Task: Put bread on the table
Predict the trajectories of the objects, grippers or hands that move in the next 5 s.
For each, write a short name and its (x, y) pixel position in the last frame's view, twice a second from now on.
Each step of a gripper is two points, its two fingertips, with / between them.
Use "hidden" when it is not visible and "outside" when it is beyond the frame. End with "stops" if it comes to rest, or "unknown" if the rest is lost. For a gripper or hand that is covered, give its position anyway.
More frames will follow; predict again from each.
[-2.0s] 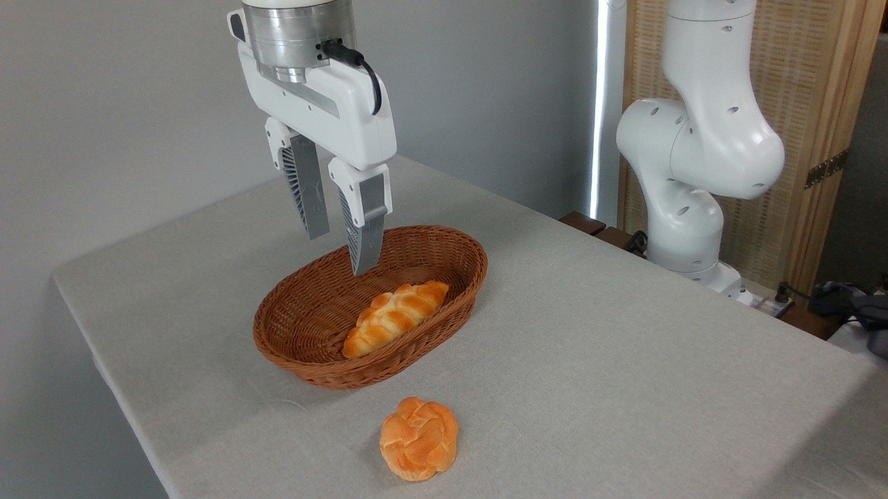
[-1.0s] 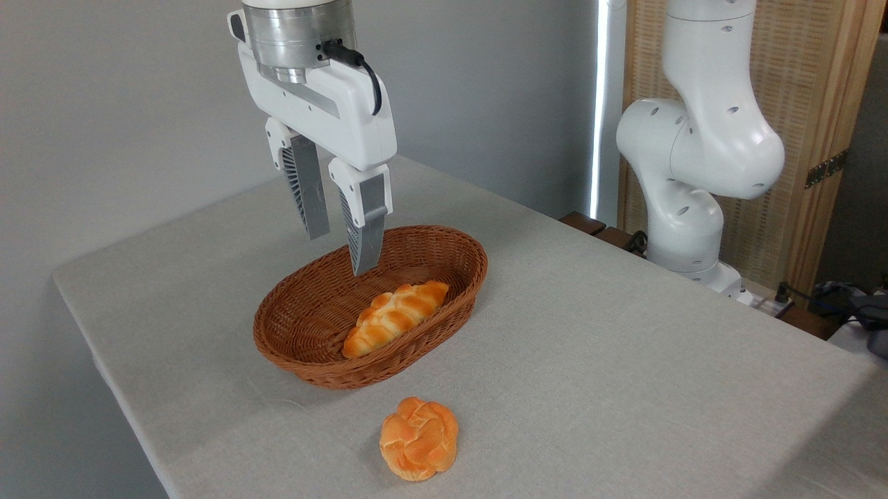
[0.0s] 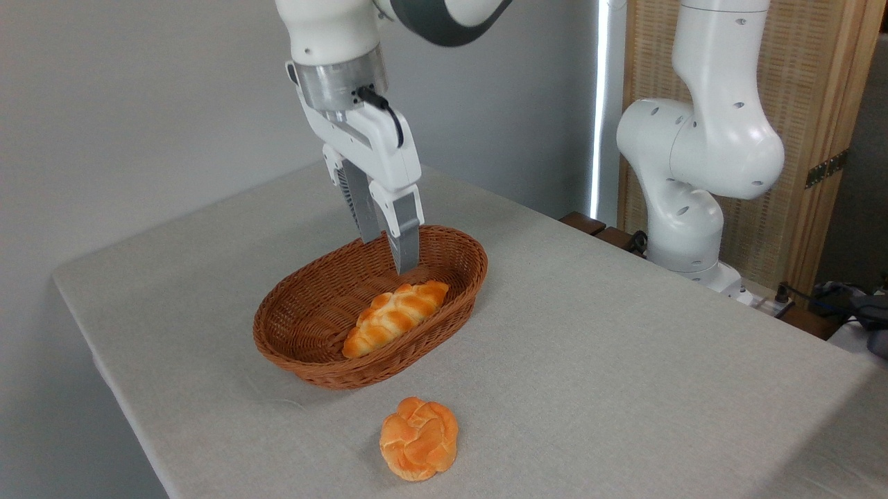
long braided bread loaf: (395, 317) (395, 317) (395, 317) (395, 317) (395, 317) (395, 317) (395, 317) (395, 316) (390, 313) (387, 305) (414, 295)
robot gripper: (370, 238)/(408, 270) (379, 256)/(411, 288) (383, 280)/(407, 312) (388, 292)/(410, 322) (388, 299)/(408, 327) (388, 301)/(407, 327) (392, 306)/(403, 323) (392, 307)/(402, 321) (387, 303)/(397, 317) (383, 293)/(392, 307) (409, 282)/(418, 296)

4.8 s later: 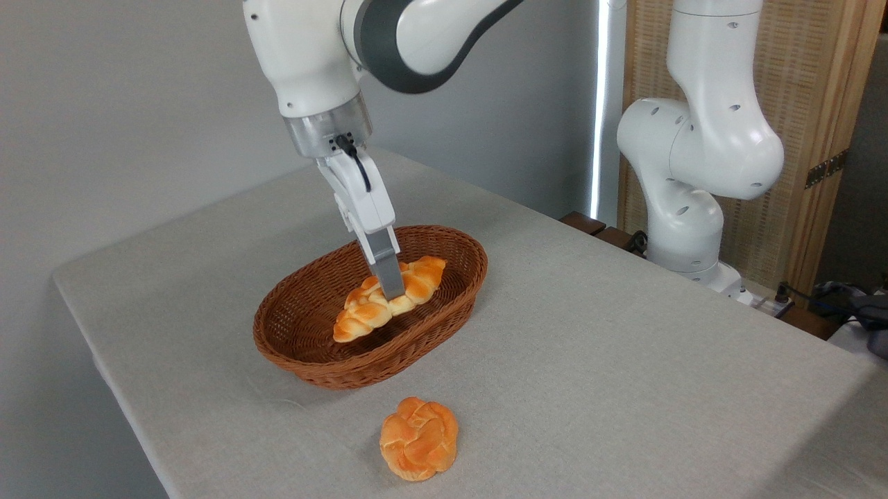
long braided bread loaf: (390, 298) (450, 291) (498, 322) (547, 352) (540, 366) (534, 380) (538, 401) (542, 422) (545, 439) stops
robot gripper: (386, 283)/(395, 297) (444, 280)/(452, 294) (497, 310)/(504, 325) (549, 340)/(556, 356) (545, 354)/(552, 372) (541, 369)/(547, 388) (530, 355)/(545, 390) (518, 342)/(543, 391) (482, 319)/(520, 376) (371, 265)/(425, 304) (321, 237)/(370, 270)

